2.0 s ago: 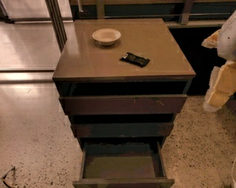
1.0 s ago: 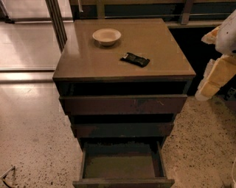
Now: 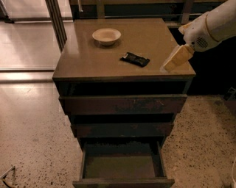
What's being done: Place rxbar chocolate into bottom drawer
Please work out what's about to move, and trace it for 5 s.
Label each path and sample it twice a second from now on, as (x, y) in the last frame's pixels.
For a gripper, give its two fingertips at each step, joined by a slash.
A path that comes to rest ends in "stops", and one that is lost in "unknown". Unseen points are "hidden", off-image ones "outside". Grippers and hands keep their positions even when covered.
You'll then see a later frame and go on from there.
black rxbar chocolate bar: (135, 60) (135, 60) (135, 60) (135, 60) (135, 60) (135, 60) (135, 60) (135, 60) (135, 60) (131, 62) (133, 62)
white robot gripper with yellow fingers: (163, 70)/(179, 29) (148, 68)/(165, 29) (138, 65)/(155, 31) (133, 66)/(151, 35) (129, 68)/(146, 39) (128, 70)/(144, 43) (128, 72)/(143, 46) (128, 70)/(139, 52) (128, 68)/(137, 54) (128, 66)/(133, 58) (131, 66)/(135, 57)

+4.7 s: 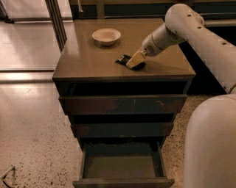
black rxbar chocolate bar: (131, 62) (134, 62) (137, 65) (139, 70) (140, 75) (141, 94) (140, 105) (140, 111) (143, 117) (144, 128) (146, 139)
white robot gripper with yellow fingers: (128, 66)/(133, 58) (133, 66)/(136, 57) (136, 70)/(138, 59) (139, 75)/(139, 64) (141, 80)/(140, 68) (141, 100)/(141, 87) (141, 111)/(141, 98) (141, 118)/(141, 105) (142, 124)/(142, 111) (144, 134)/(144, 122) (146, 145)/(146, 133)

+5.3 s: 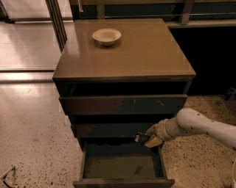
black rxbar chocolate bar: (146, 139) (145, 146) (142, 156) (140, 160) (139, 160) (138, 160) (136, 158) (134, 157) (133, 156) (133, 156) (132, 153)
white robot gripper with yellow fingers: (146, 145)/(146, 133) (145, 152)/(145, 140) (143, 161)/(142, 149) (141, 165)/(141, 154) (140, 165)/(140, 154) (139, 164)/(138, 154) (136, 163)/(136, 153) (135, 161)/(134, 152) (133, 160)/(133, 151) (133, 160)/(133, 151) (133, 158)/(133, 149)

